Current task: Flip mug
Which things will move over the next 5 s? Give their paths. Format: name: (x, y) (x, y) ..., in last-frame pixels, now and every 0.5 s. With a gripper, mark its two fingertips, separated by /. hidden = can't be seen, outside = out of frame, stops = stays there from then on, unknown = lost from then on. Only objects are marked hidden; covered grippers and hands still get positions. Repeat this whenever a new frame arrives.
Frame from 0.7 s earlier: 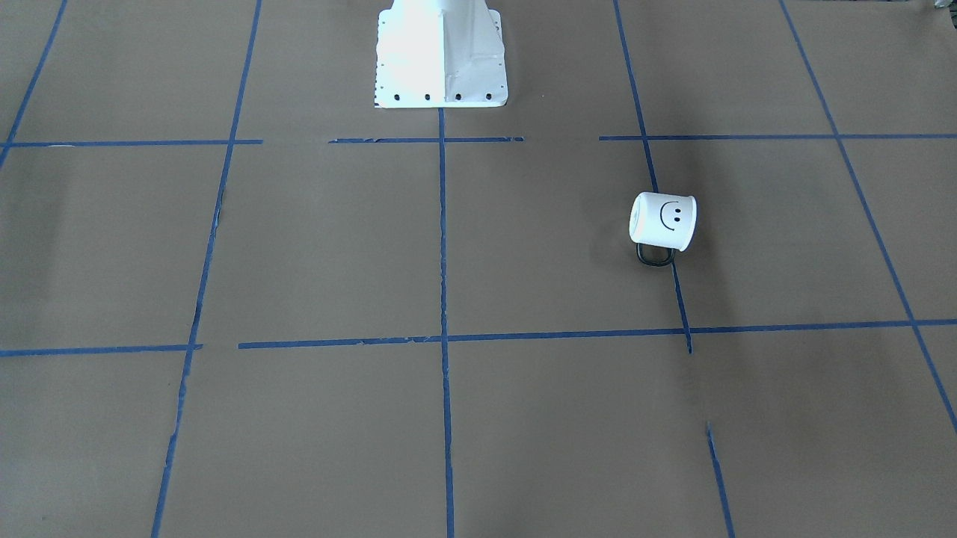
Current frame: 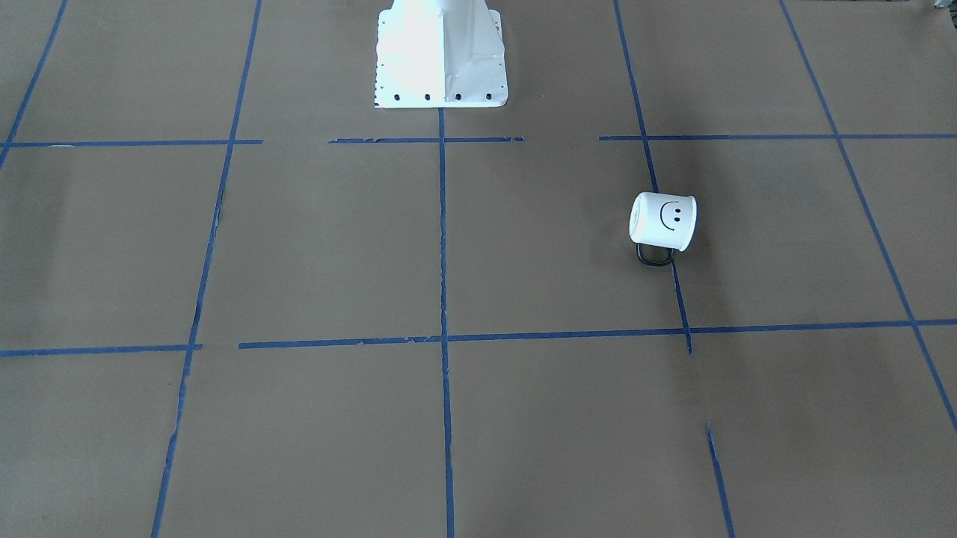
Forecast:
white smiley mug with black handle: (662, 223) (662, 223) (662, 223) (662, 223) (662, 223) (662, 223) (662, 223) (660, 222) (637, 217) (608, 212) (580, 209)
robot's left gripper: outside outside outside/(924, 220) (921, 201)/(872, 190) (873, 191)/(831, 181) (775, 197)/(747, 175) (714, 222)/(692, 189) (680, 226)/(661, 194) (637, 194)/(632, 185) (590, 183)/(590, 181) (574, 187)/(572, 186)

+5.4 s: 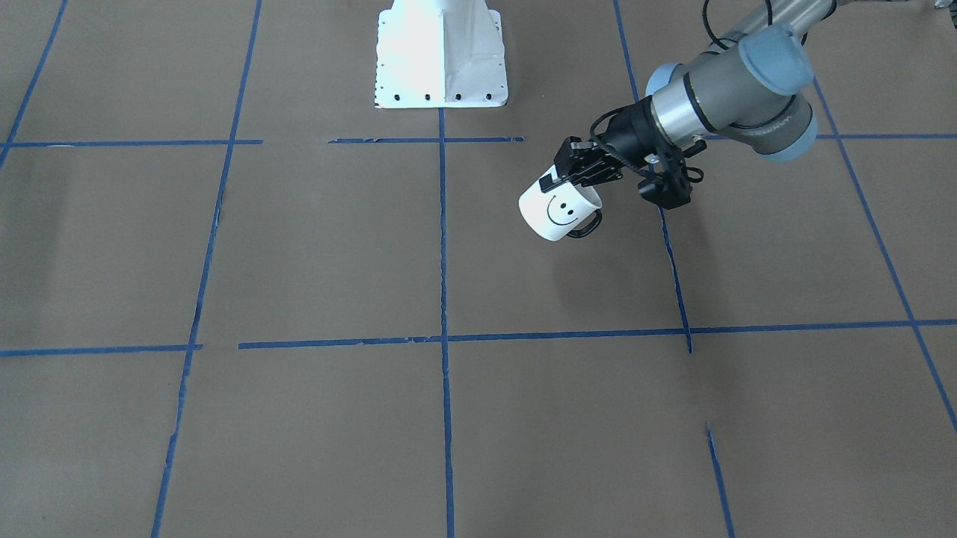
white smiley mug with black handle: (559, 208) (499, 223) (446, 236) stops
robot's left gripper: (528, 197)/(525, 196) (456, 218)/(453, 219) (424, 244)/(421, 245) (427, 238)/(424, 239) (444, 230)/(412, 242) (559, 224)/(502, 232) (828, 255)/(762, 247) outside outside outside outside

